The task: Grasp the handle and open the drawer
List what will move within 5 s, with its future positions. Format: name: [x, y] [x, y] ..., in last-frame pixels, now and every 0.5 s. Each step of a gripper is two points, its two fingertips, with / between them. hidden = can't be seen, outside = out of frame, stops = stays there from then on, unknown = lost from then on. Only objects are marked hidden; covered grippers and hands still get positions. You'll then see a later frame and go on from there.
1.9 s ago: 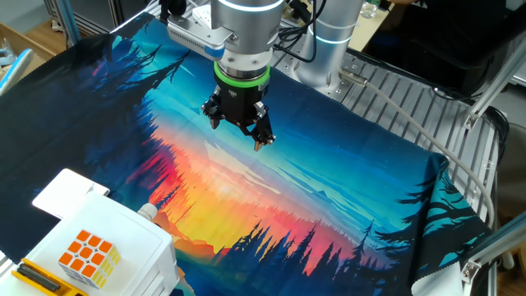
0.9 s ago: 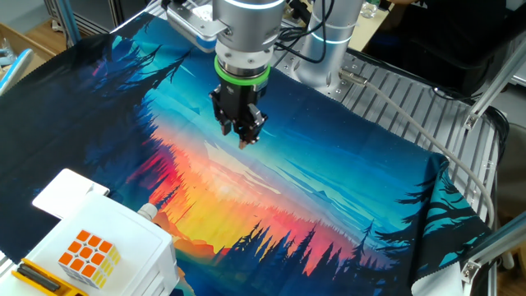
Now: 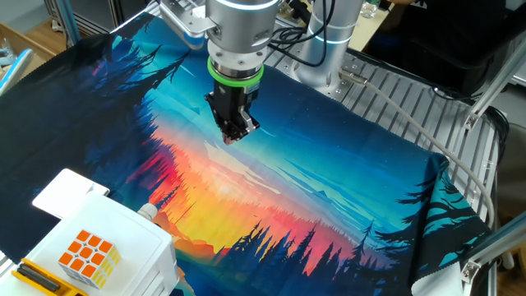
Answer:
gripper: [229, 141]/[228, 140] [230, 140]/[228, 139] [230, 141]/[228, 139] [230, 141]/[228, 139] [212, 132]/[212, 132] [213, 132]/[213, 132] [203, 142]/[203, 142] [196, 148]/[196, 148] [193, 151]/[193, 151] [182, 158]/[182, 158] [173, 162]/[173, 162]

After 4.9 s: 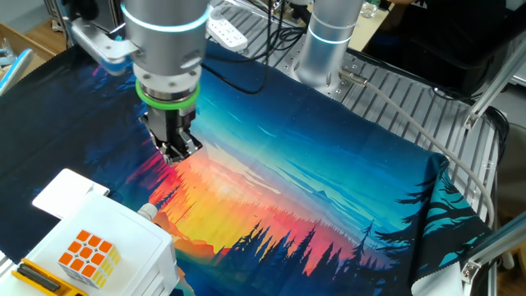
gripper: [171, 162]/[171, 162] [178, 172]/[178, 172] [187, 172]/[187, 172] [187, 177]/[187, 177] [177, 177]/[177, 177] [185, 186]/[176, 180] [190, 190]/[175, 180] [192, 190]/[177, 179] [195, 191]/[180, 181] [194, 182]/[180, 171] [194, 177]/[185, 170]

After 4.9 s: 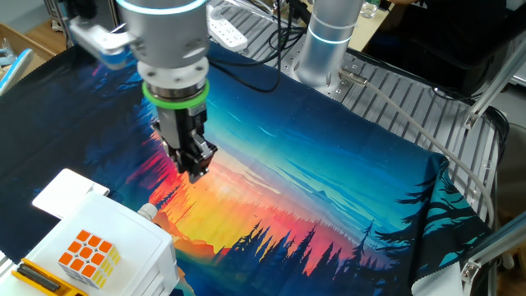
gripper: [193, 178]/[185, 171] [189, 175]/[189, 175] [189, 175]/[189, 175] [189, 175]/[189, 175] [189, 173]/[189, 173] [190, 173]/[190, 173] [188, 175]/[188, 175] [183, 180]/[183, 180] [168, 193]/[164, 191] [159, 196]/[150, 192] [157, 198]/[148, 193]

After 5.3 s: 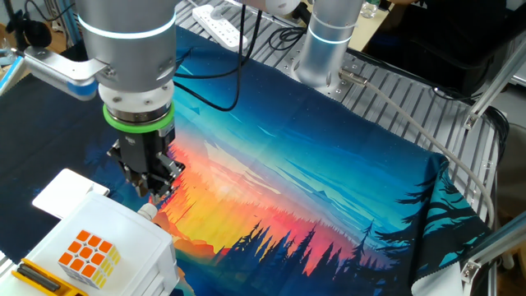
white plastic drawer with knob: [99, 257] [99, 257] [99, 257] [99, 257] [99, 257] [99, 258] [100, 258] [101, 258] [103, 256] [106, 252] [110, 250]
gripper: [155, 199]/[146, 195] [151, 204]/[142, 199] [156, 207]/[141, 196] [159, 213]/[144, 202] [159, 217]/[144, 205] [156, 217]/[143, 208] [154, 215]/[146, 210] [155, 215]/[146, 209] [157, 213]/[148, 207] [162, 209]/[153, 203] [166, 207]/[158, 201]

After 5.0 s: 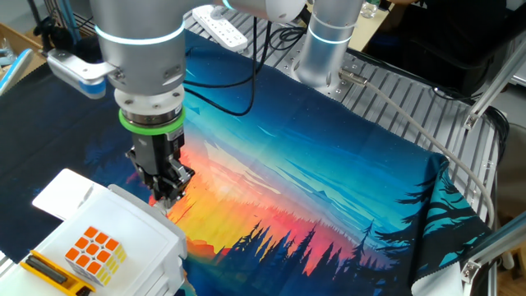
gripper: [169, 204]/[161, 198] [166, 201]/[166, 201] [171, 207]/[163, 200] [181, 217]/[159, 201] [179, 214]/[160, 204] [172, 214]/[153, 206] [170, 214]/[153, 206] [169, 214]/[155, 206] [167, 212]/[157, 207] [169, 212]/[159, 206] [172, 209]/[163, 204]

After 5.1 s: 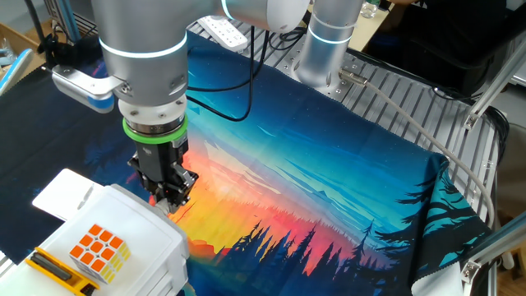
white plastic drawer with knob: [113, 249] [116, 247] [121, 245] [126, 242] [133, 238] [136, 236] [140, 234] [144, 231] [146, 229] stops
white plastic drawer cabinet: [95, 262] [98, 261] [102, 258] [106, 255] [108, 254] [108, 254] [111, 253] [113, 251] [116, 249] stops
Rubik's cube: [99, 253] [103, 252] [108, 249] [112, 245] [115, 244] [116, 245] [119, 243] [122, 241] [125, 239] stops
yellow and black tool: [62, 273] [65, 271] [70, 268] [75, 264] [77, 262] [78, 262] [81, 261] [84, 259] [87, 256] stops
gripper: [172, 209]/[163, 204] [175, 209]/[165, 203] [178, 208]/[169, 202] [188, 203]/[178, 198] [190, 203]/[181, 198] [195, 198]/[186, 193] [199, 195]/[190, 189] [204, 192]/[195, 186] stops

